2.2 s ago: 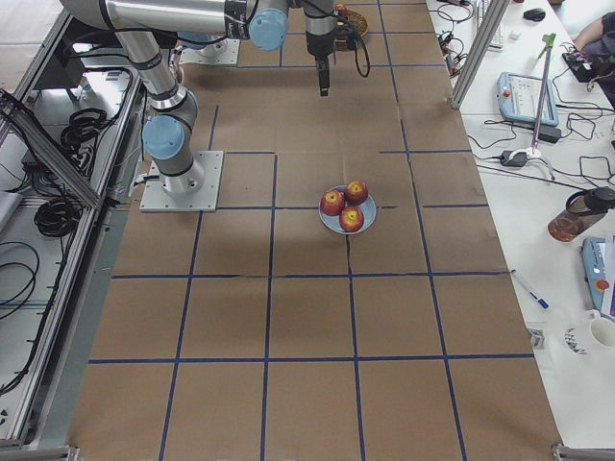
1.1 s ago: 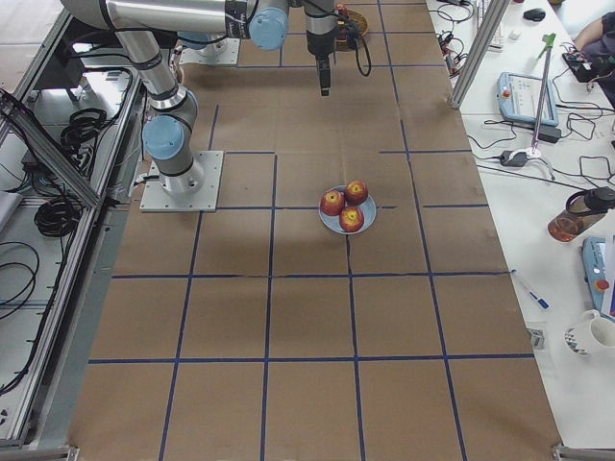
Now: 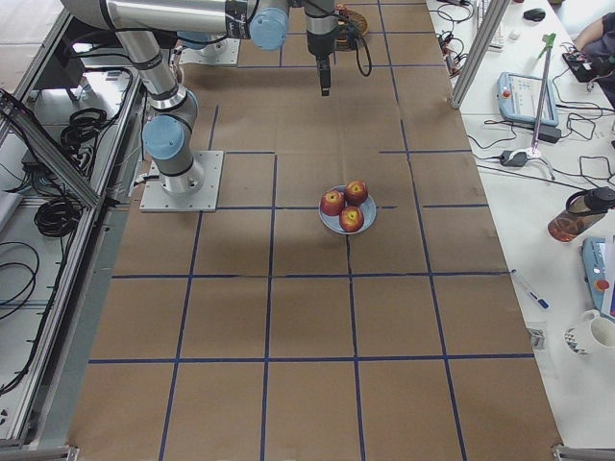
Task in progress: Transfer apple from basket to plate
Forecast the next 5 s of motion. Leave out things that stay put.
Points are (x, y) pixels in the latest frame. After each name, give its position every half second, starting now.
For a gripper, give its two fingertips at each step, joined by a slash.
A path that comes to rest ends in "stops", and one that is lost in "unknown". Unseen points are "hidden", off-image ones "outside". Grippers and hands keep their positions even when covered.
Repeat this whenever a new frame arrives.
red-yellow apple: hidden hidden hidden hidden hidden hidden hidden hidden hidden (349, 9) (350, 40)
robot's left gripper: outside outside (327, 3)/(321, 12) (332, 14)/(325, 23) (338, 16)/(330, 26) (343, 21)/(336, 31) (345, 25)/(337, 35) (343, 30)/(337, 39) (343, 33)/(339, 39) (348, 19)/(344, 25) (346, 40)/(344, 47)

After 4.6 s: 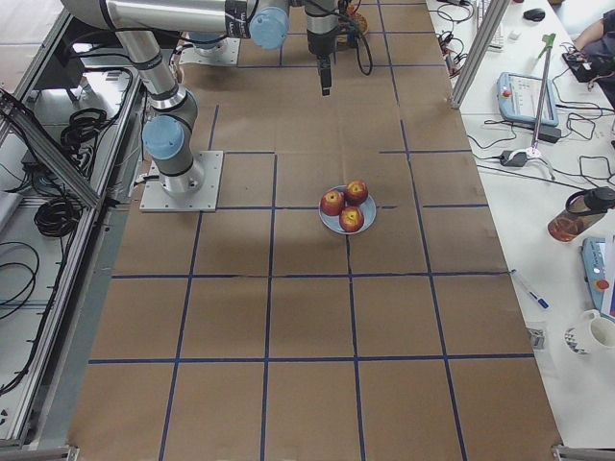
red-yellow apple: (349, 9) (350, 49) (348, 73) (344, 88) (341, 98) stops
robot's left gripper: (348, 19)/(345, 25) (347, 49)/(344, 56) (352, 85)/(349, 93) (347, 96)/(343, 104) (342, 98)/(339, 107) (344, 94)/(338, 107) (348, 62)/(343, 75) (334, 10)/(330, 23) outside outside outside
robot's right gripper: (324, 76)/(326, 95) (324, 76)/(326, 95) (324, 76)/(326, 95) (324, 76)/(326, 95) (324, 76)/(326, 95) (324, 76)/(326, 95) (324, 76)/(327, 95) (326, 77)/(328, 95) (330, 74)/(332, 93) (336, 67)/(337, 84) (338, 72)/(338, 88)

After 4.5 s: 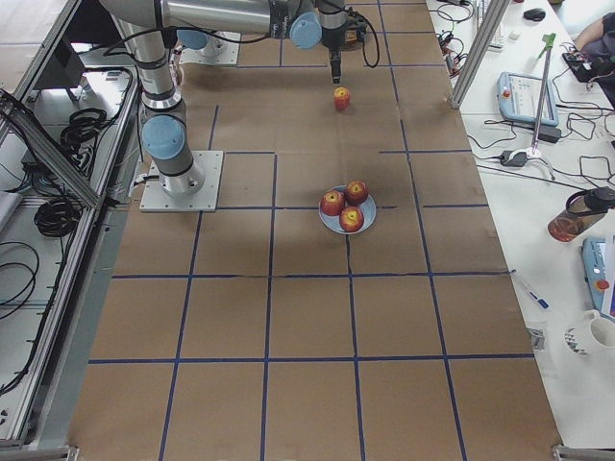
red-yellow apple: (341, 98) (341, 98) (341, 98) (341, 98) (350, 107) (359, 117) (366, 131) (357, 167) (351, 189) (350, 192) (349, 195)
robot's right gripper: (336, 67)/(337, 84) (338, 71)/(338, 87) (340, 86)/(340, 101) (339, 94)/(339, 108) (346, 97)/(346, 106) (357, 100)/(359, 107) (362, 135)/(366, 144) (353, 177)/(358, 189) (342, 190)/(347, 202) (341, 193)/(345, 205) (344, 195)/(348, 206)

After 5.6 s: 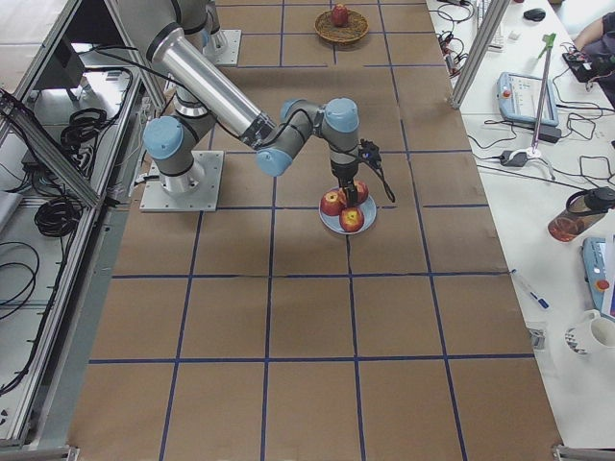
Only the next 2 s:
robot's right gripper: (343, 190)/(350, 207) (348, 179)/(357, 200) (350, 137)/(357, 158) (336, 88)/(338, 108) (329, 72)/(331, 90)

